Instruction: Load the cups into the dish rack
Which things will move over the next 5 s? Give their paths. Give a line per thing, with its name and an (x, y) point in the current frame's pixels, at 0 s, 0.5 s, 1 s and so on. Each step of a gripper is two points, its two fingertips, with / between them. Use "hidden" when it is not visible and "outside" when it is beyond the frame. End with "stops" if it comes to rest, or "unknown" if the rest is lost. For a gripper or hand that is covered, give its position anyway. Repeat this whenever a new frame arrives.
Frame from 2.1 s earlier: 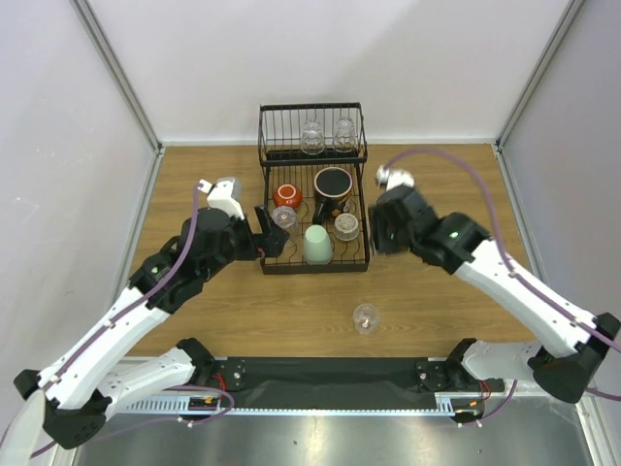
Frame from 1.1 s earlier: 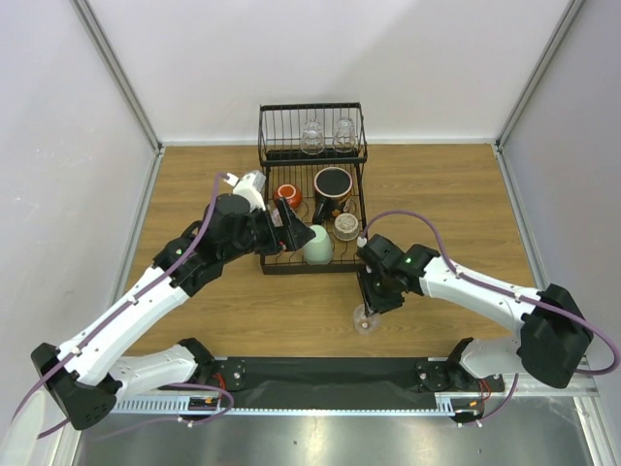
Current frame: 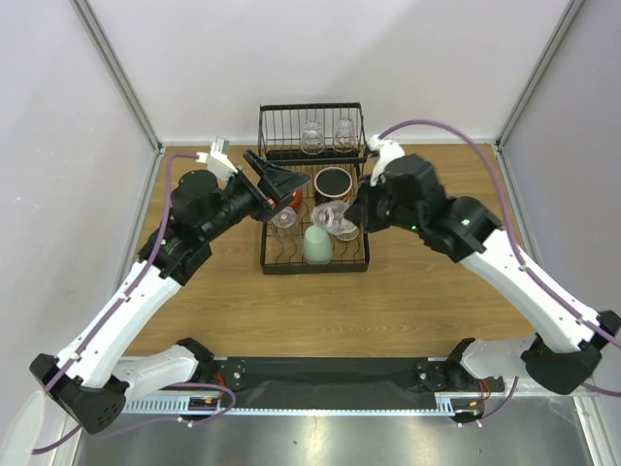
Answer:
clear glass cup: (332, 217) (338, 189) (334, 185) (329, 184) (322, 196) (322, 199) (318, 204) (303, 161) (288, 131) hidden hidden
robot's left gripper: (293, 195)/(307, 176) (313, 181)/(313, 158) (319, 190)/(317, 163) (325, 197)/(319, 169) (328, 200)/(323, 177) (328, 203)/(322, 179) (321, 203)/(318, 185) (289, 152)/(299, 140) (274, 111)/(294, 107) (270, 108)/(290, 106) (269, 107)/(289, 107)
robot's right gripper: (348, 214)/(348, 214) (356, 187)/(356, 187) (355, 176)/(355, 176) (344, 182)/(344, 182) (340, 193)/(340, 193) (341, 196)/(341, 196) (339, 200)/(356, 196) (381, 210)/(413, 213) (410, 229)/(443, 235) (436, 236)/(470, 248) (441, 232)/(475, 246)

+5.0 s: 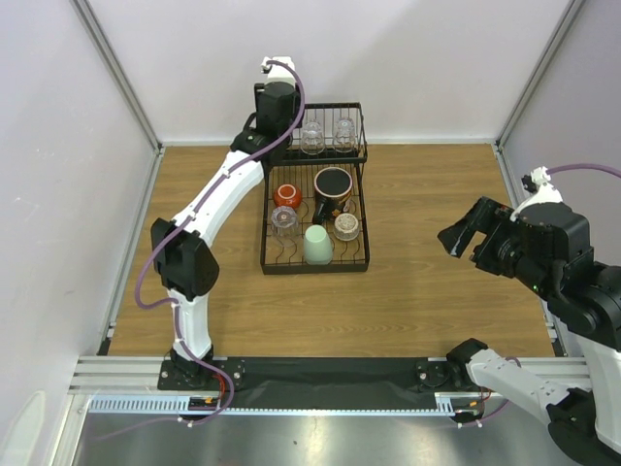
robot's left gripper: (270, 108)/(289, 107) (273, 119)/(292, 119) (273, 125)/(292, 124) (272, 127)/(295, 126) (272, 125)/(304, 124) (270, 110)/(296, 105) (314, 100)/(314, 100) (320, 105)/(320, 105) (324, 113)/(324, 113) (325, 117)/(325, 117) (323, 119)/(323, 119)
robot's right gripper: (441, 232)/(475, 245) (434, 230)/(469, 243) (432, 231)/(468, 243) (432, 231)/(468, 242) (429, 230)/(466, 242) (422, 231)/(458, 242) (424, 232)/(460, 242) (438, 231)/(475, 243) stops

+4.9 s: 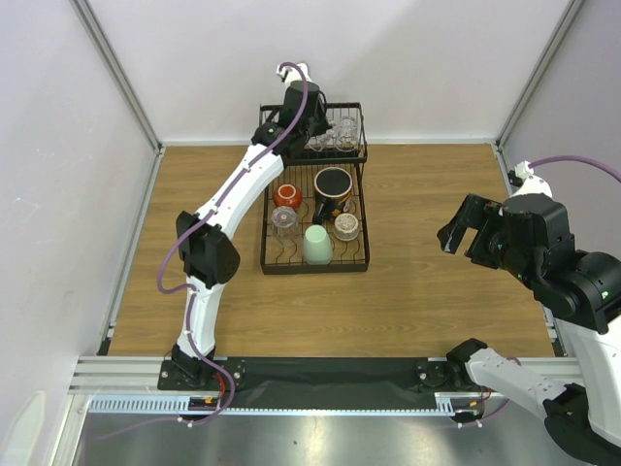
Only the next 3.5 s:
robot's left gripper: (323, 119)/(323, 119) (321, 118)/(321, 118) (327, 114)/(327, 114) (328, 122)/(328, 122) (320, 121)/(320, 121) (306, 117)/(306, 117) (311, 114)/(311, 114) (302, 116)/(307, 114)
robot's right gripper: (441, 231)/(479, 243) (441, 231)/(480, 242) (442, 230)/(482, 241) (445, 228)/(486, 240) (446, 228)/(487, 240) (445, 229)/(486, 240) (442, 231)/(484, 242) (425, 237)/(465, 244)

